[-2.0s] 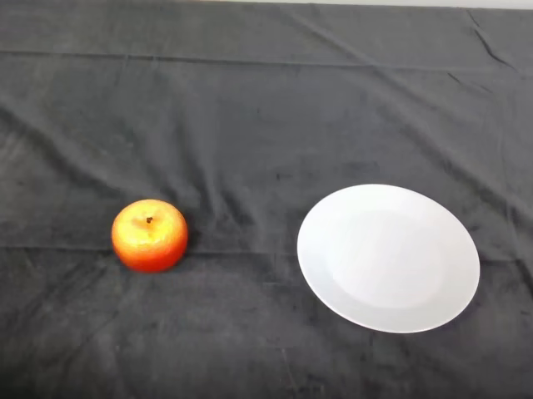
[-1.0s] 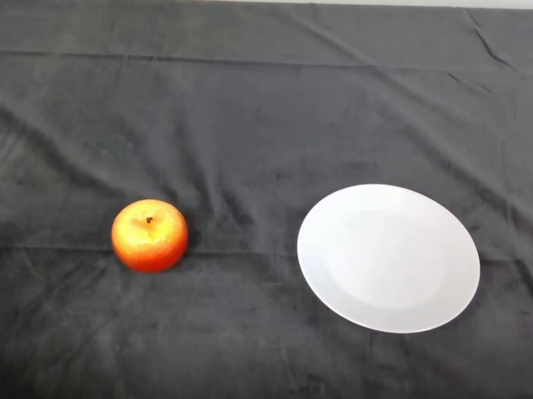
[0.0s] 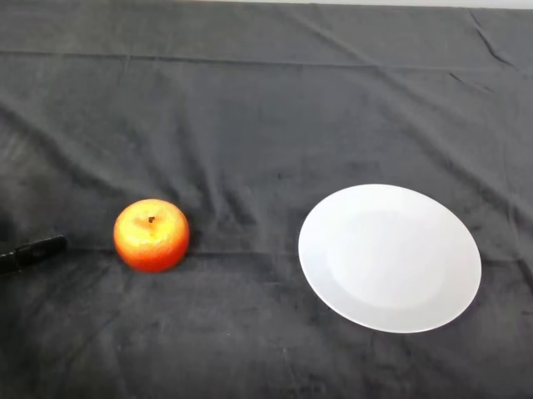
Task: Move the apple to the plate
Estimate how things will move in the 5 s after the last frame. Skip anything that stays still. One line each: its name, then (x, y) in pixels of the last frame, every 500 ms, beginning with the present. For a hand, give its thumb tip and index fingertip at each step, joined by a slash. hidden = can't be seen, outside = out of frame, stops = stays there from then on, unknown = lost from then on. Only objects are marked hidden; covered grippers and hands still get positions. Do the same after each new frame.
red and yellow apple: (152, 235) (155, 234) (157, 234) (160, 233) (163, 233) (172, 237) (220, 224) (252, 213) (305, 204) (343, 232) (350, 244)
black robot hand: (64, 242)/(0, 158) (95, 246)/(2, 154) (127, 254)/(42, 150) (180, 275)/(126, 147) (197, 289)/(160, 153) (201, 274)/(204, 195) (247, 267)/(252, 185) (273, 260)/(289, 176) (320, 254)/(350, 171) (348, 284)/(394, 209) (351, 297)/(402, 226)

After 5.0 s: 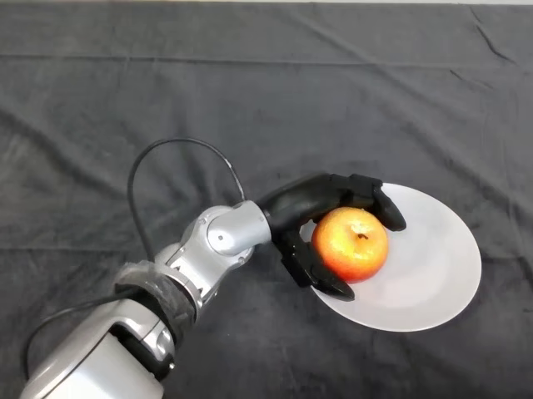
black robot hand: (351, 297)/(402, 226) (341, 314)/(399, 180) (324, 277)/(358, 130) (294, 223)/(286, 64) (245, 185)/(205, 17) (168, 196)/(107, 39) (117, 227)/(26, 90) (17, 226)/(0, 125) outside outside outside

